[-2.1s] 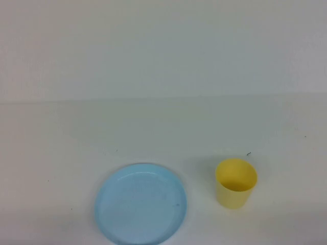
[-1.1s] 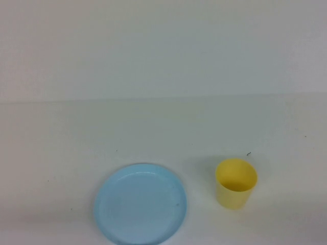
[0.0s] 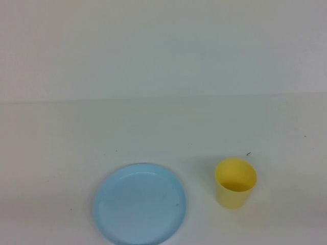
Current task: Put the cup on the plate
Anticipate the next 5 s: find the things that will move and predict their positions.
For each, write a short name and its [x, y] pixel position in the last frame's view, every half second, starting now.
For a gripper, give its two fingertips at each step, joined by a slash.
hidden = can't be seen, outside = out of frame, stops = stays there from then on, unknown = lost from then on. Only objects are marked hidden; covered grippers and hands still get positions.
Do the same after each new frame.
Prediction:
light blue plate: [141, 205] [141, 205] [141, 205] [141, 205] [141, 205] [141, 205] [157, 201] [173, 197] [179, 198] [182, 203] [182, 203]
yellow cup: [236, 183] [236, 183] [236, 183] [236, 183] [236, 183] [236, 183] [240, 183] [244, 183] [247, 183] stops
robot's left gripper: outside outside [41, 198]/[41, 198] [81, 185]/[97, 189] [90, 185]/[106, 189] [95, 202]/[110, 205] [108, 198]/[109, 198] [137, 175]/[137, 175] [142, 175]/[142, 175] [137, 170]/[149, 174] [87, 120]/[87, 120]
robot's right gripper: outside outside outside outside outside outside outside outside outside outside [280, 189]/[296, 176]

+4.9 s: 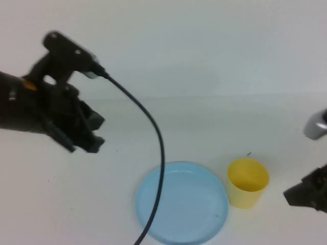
yellow cup: [247, 183] [247, 183] [247, 183] [258, 160] [233, 166] [198, 181] [178, 190] stops
robot's left gripper: [101, 122]/[101, 122] [44, 163]/[45, 163] [28, 174]/[28, 174] [32, 176]/[32, 176] [29, 172]/[29, 172] [27, 173]/[27, 173] [27, 172]/[27, 172] [26, 170]/[26, 170] [25, 171]/[25, 171] [19, 165]/[19, 165] outside
robot's right gripper: [291, 198]/[306, 186] [264, 163]/[279, 152] [254, 179]/[268, 168] [269, 159]/[270, 159] [199, 155]/[200, 154] [189, 170]/[190, 168] [186, 178]/[188, 176] [189, 177]/[204, 166] [201, 121]/[210, 114] [246, 115]/[246, 115] outside

